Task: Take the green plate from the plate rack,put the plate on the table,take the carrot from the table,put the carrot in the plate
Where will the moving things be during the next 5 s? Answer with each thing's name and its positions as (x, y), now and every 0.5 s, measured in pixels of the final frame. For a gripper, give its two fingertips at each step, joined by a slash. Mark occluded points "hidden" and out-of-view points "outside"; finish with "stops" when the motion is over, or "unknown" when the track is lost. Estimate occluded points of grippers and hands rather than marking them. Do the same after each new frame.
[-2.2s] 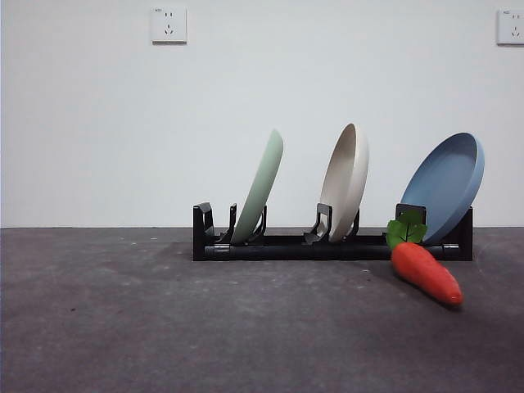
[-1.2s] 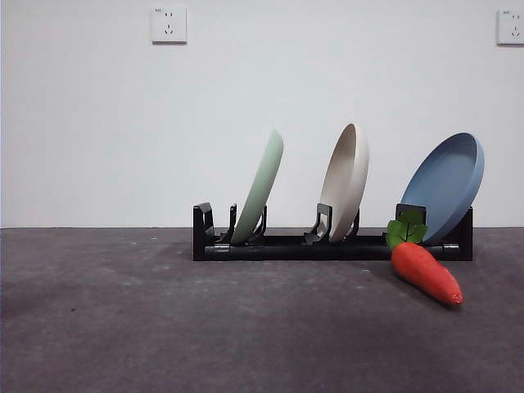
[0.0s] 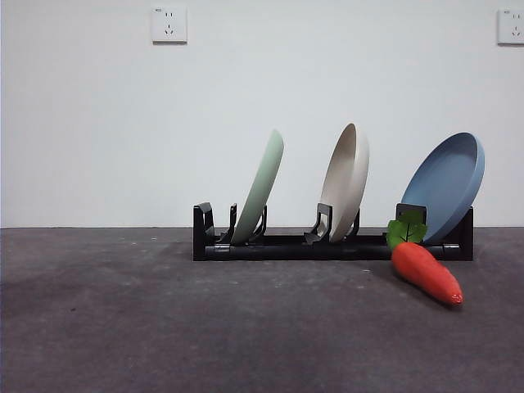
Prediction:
green plate: (257, 187) (257, 187) (257, 187) (257, 187) (257, 185) (258, 128) (212, 47) (231, 157) (265, 266) (278, 289) (278, 289)
left gripper: outside (183, 13)/(229, 0) (238, 129)/(287, 120) (257, 169)/(285, 166) (266, 166)/(278, 166) (262, 97)/(274, 97) outside outside (288, 295)/(299, 266) (309, 274)/(331, 251) (311, 193)/(337, 205)

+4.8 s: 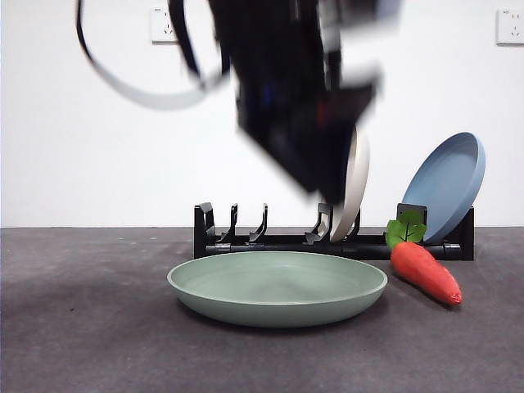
toy carrot with green leaves: (423, 262) (423, 262) (423, 262) (426, 260) (413, 232) (345, 209) (260, 269) (251, 269) stops
right gripper: outside (409, 178)/(484, 208) (394, 260)/(455, 271) (413, 268)/(442, 266) (402, 240)/(428, 237) (336, 215)/(363, 212) (255, 268)/(294, 269) (248, 257)/(308, 267) outside outside outside

